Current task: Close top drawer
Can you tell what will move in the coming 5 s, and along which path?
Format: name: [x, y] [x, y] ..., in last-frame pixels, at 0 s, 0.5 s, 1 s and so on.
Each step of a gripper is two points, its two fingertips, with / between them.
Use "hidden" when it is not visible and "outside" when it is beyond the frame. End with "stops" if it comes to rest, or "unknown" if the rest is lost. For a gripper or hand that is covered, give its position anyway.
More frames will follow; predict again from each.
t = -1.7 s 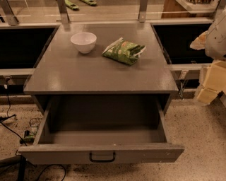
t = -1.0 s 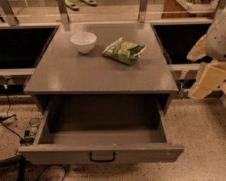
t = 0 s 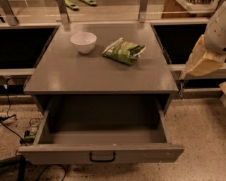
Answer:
robot gripper with yellow fingers: [186, 66]/[186, 72] [182, 58]/[181, 63] [178, 59]/[178, 65] [175, 67]/[175, 73] [172, 74]/[172, 80] [172, 97]/[172, 103] [169, 112]/[169, 119] [166, 121]/[165, 130] [164, 128]/[163, 136] [161, 139]/[161, 146] [159, 149]/[158, 156]

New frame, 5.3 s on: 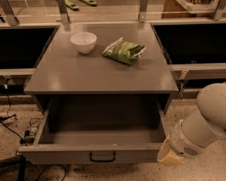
gray top drawer: [102, 128] [102, 128] [102, 127] [102, 126] [102, 124] [103, 118] [103, 112] stops
robot gripper with yellow fingers: [158, 155]/[158, 162] [156, 159]/[157, 166] [155, 159]/[156, 165] [155, 156]/[155, 163] [154, 154]/[155, 160] [157, 144]/[156, 170] [159, 135]/[156, 180] [157, 143]/[154, 173] [155, 150]/[154, 165] [153, 153]/[153, 158] [149, 148]/[149, 153]

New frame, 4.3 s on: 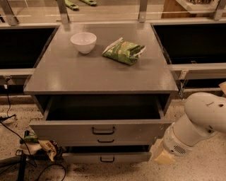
gray top drawer: [103, 111] [103, 111] [103, 111] [103, 111] [103, 108] [103, 105] stops
robot gripper with yellow fingers: [154, 154]/[154, 160] [151, 150]/[150, 155] [147, 145]/[147, 150] [144, 142]/[144, 146] [147, 134]/[144, 155] [150, 128]/[144, 162] [147, 133]/[142, 158] [145, 140]/[143, 150] [145, 137]/[144, 142] [146, 131]/[145, 135] [145, 128]/[144, 132]

